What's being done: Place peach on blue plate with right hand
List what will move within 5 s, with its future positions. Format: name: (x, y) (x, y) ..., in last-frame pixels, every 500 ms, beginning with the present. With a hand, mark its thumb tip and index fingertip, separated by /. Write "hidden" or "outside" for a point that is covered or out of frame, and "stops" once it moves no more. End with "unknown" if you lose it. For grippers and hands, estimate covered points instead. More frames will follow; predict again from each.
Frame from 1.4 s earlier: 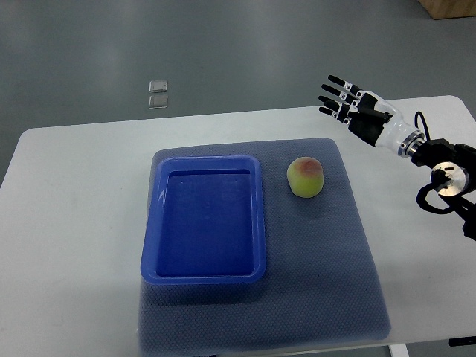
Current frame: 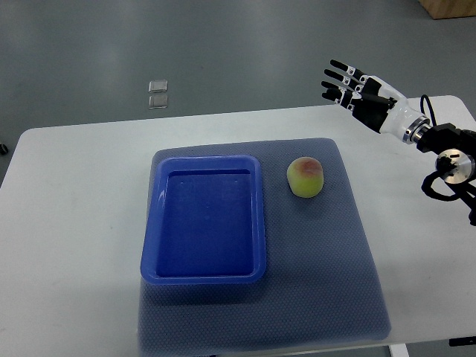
yellow-red peach: (305, 177) (305, 177) (305, 177) (305, 177) (302, 175) (285, 167) (268, 159) (239, 171) (210, 209) (212, 211) (212, 212)
black and white robot hand: (351, 106)/(322, 95) (335, 120)/(308, 123) (318, 161)/(298, 119) (318, 176)/(291, 137) (315, 187)/(282, 151) (296, 181)/(266, 148) (278, 175)/(249, 145) (248, 188)/(219, 162) (221, 225)/(188, 203) (230, 210)/(189, 177) (266, 167)/(231, 145)

